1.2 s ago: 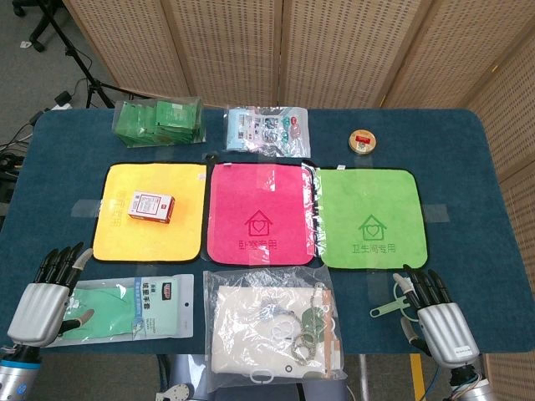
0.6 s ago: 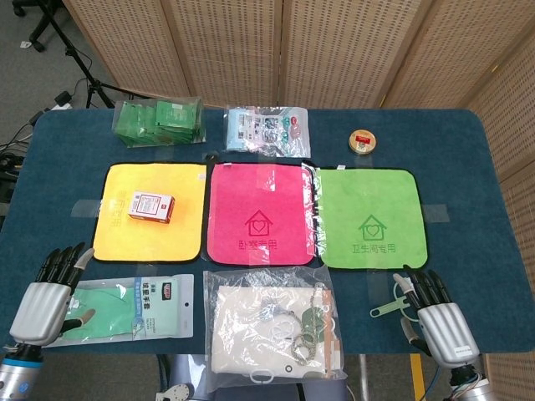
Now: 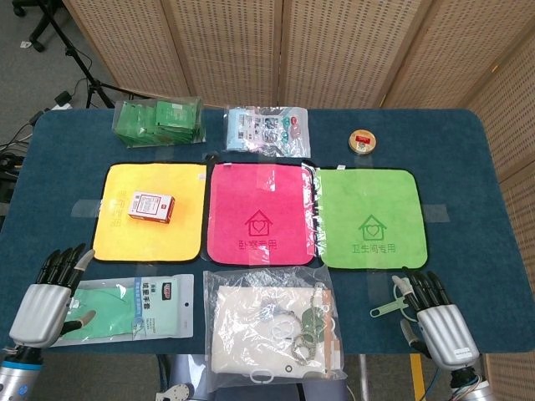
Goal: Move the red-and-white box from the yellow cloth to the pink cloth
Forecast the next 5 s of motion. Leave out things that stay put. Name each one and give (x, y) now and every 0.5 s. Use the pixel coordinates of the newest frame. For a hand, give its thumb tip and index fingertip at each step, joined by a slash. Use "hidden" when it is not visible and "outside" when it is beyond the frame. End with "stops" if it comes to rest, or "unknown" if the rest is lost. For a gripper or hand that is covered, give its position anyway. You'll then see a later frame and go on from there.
red-and-white box: (151, 207) (151, 207) (151, 207) (151, 207) (151, 207) (151, 207) (165, 212) (196, 223) (222, 229) (236, 231) (237, 231)
left robot hand: (94, 312)/(93, 251) (102, 295)/(96, 238) (105, 269)/(97, 221) (91, 228)/(94, 202) (99, 213)/(101, 191) (119, 211)/(122, 191) (143, 217)/(149, 197) (175, 225)/(182, 204) (201, 227)/(209, 206) (212, 218)/(219, 195) (197, 202)/(203, 171)
right robot hand: (402, 320)/(393, 277) (402, 318)/(393, 275) (403, 315)/(395, 272) (402, 310)/(395, 268) (401, 308)/(394, 266) (399, 306)/(390, 265) (396, 307)/(388, 267) stops

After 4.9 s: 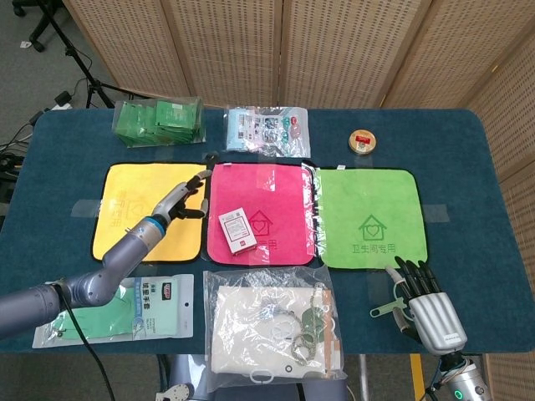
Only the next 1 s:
left robot hand: (206, 200)/(211, 172) (161, 209)/(167, 167) (117, 288)/(129, 247)

